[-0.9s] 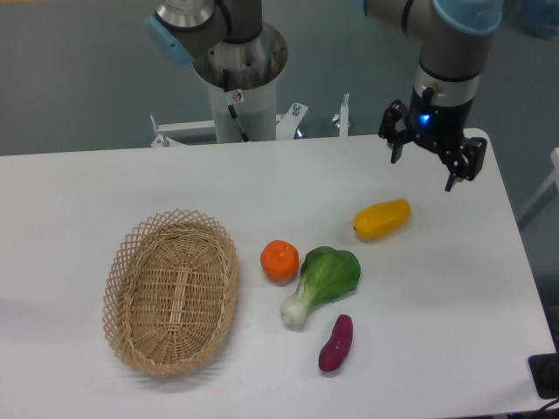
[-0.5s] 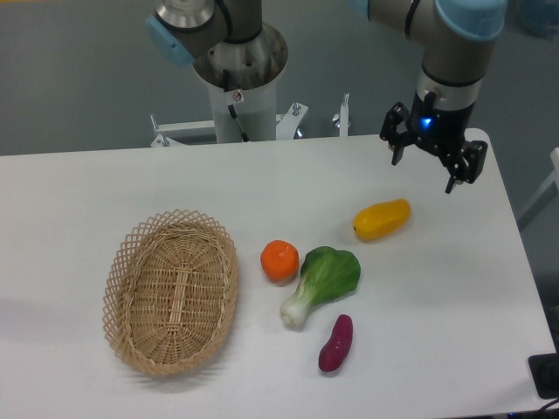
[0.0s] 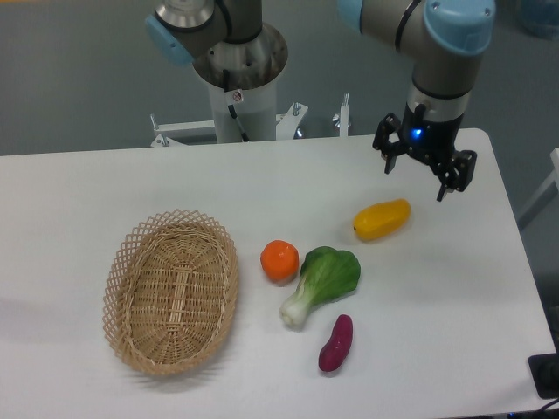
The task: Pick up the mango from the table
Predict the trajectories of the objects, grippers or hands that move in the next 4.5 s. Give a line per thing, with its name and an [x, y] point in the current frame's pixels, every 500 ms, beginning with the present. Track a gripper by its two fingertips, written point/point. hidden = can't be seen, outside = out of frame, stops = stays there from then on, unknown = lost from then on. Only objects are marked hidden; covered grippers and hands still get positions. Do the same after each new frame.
yellow mango: [382, 219] [382, 219] [382, 219] [382, 219] [382, 221] [383, 224] [384, 226] [369, 248] [338, 272] [320, 280]
gripper: [440, 194]/[392, 170] [416, 220]/[373, 197] [400, 229]/[370, 197] [393, 230]/[367, 198] [388, 233]/[363, 202] [385, 229]/[371, 212] [390, 227]/[375, 212] [383, 251]/[360, 240] [351, 276]/[324, 268] [332, 283]/[304, 276]

